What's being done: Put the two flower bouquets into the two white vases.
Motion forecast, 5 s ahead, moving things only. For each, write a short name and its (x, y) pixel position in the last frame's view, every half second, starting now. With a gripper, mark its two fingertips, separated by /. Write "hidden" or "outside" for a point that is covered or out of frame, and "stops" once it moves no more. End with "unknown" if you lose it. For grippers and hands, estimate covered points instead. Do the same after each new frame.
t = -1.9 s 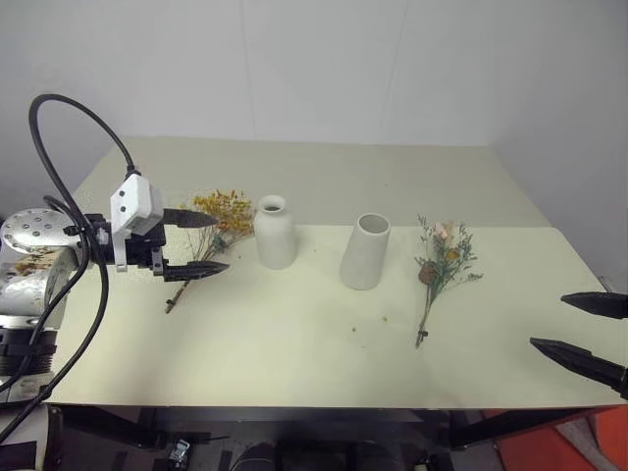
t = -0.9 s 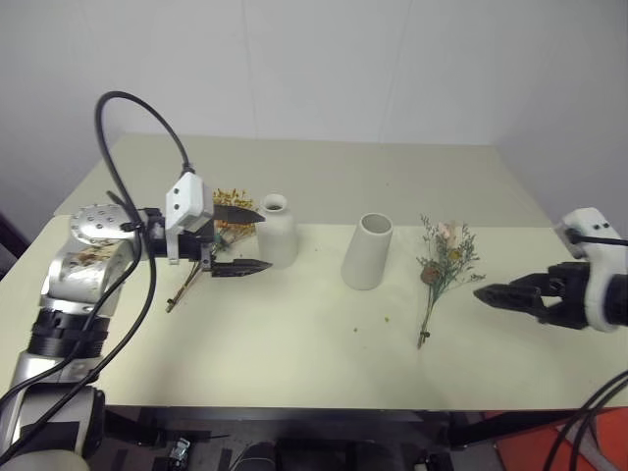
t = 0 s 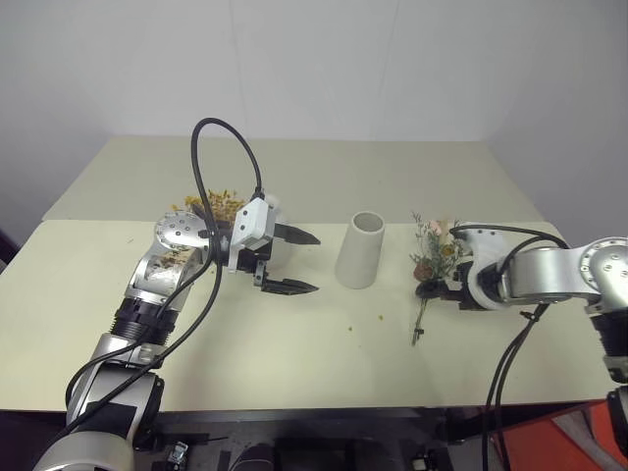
green bouquet with pine cone: (442, 268) (442, 268) (437, 261) (432, 253) (505, 132) (461, 75) (420, 91) (391, 127) (390, 165) (385, 192) (373, 195)
left gripper: (321, 243)/(319, 288) (319, 242)/(317, 287) (316, 240)/(315, 286) (313, 237)/(314, 284) (308, 235)/(308, 282) (301, 232)/(301, 278) (279, 222)/(285, 265) (277, 222)/(283, 265) (275, 222)/(281, 265) (274, 222)/(281, 265) (251, 220)/(265, 260)
right gripper: (421, 287)/(415, 293) (414, 296)/(408, 304) (423, 286)/(419, 297) (432, 276)/(430, 289) (470, 205)/(463, 207) (415, 154)/(408, 154) (384, 164)/(377, 164) (385, 179)/(366, 179) (392, 204)/(366, 206) (385, 227)/(362, 232) (389, 252)/(371, 263)

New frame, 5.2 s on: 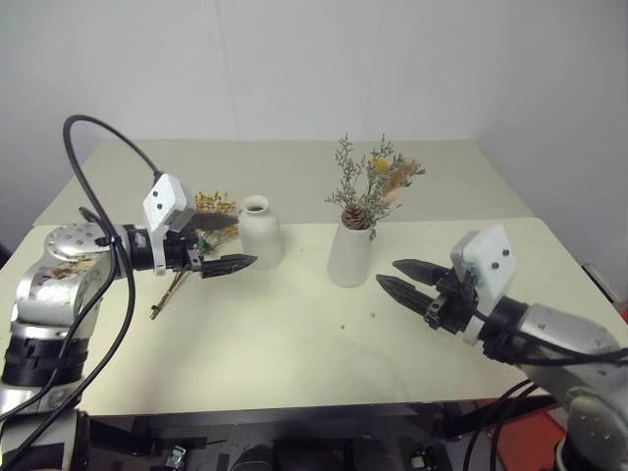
yellow flower bouquet: (209, 235) (209, 235) (209, 235) (209, 235) (204, 230) (194, 202) (182, 105) (179, 35) (232, 57) (245, 68) (258, 93)
left gripper: (239, 220)/(257, 258) (203, 248)/(218, 269) (177, 272)/(184, 278) (179, 273)/(187, 278) (175, 269)/(183, 274) (170, 246)/(176, 251) (179, 176)/(183, 182) (206, 115)/(209, 123) (255, 145)/(259, 150) (263, 153)/(266, 158) (265, 163)/(271, 172)
right gripper: (392, 263)/(376, 276) (361, 266)/(348, 284) (336, 272)/(325, 291) (334, 273)/(323, 292) (334, 274)/(322, 293) (334, 273)/(322, 291) (334, 266)/(322, 284) (334, 259)/(319, 274) (339, 255)/(322, 269) (339, 258)/(321, 271) (339, 261)/(321, 274)

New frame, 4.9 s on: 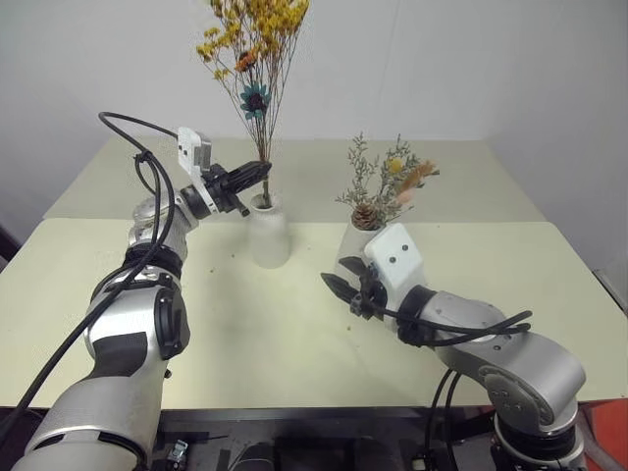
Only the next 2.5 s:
yellow flower bouquet: (256, 81) (266, 141) (270, 154) stops
left gripper: (268, 163)/(271, 168) (253, 165)/(272, 190) (230, 192)/(248, 222) (207, 211)/(221, 249) (204, 218)/(219, 259) (201, 225)/(219, 264)
right gripper: (339, 260)/(320, 273) (342, 263)/(324, 277) (365, 268)/(347, 282) (401, 276)/(383, 289) (464, 264)/(440, 287) (504, 248)/(469, 283)

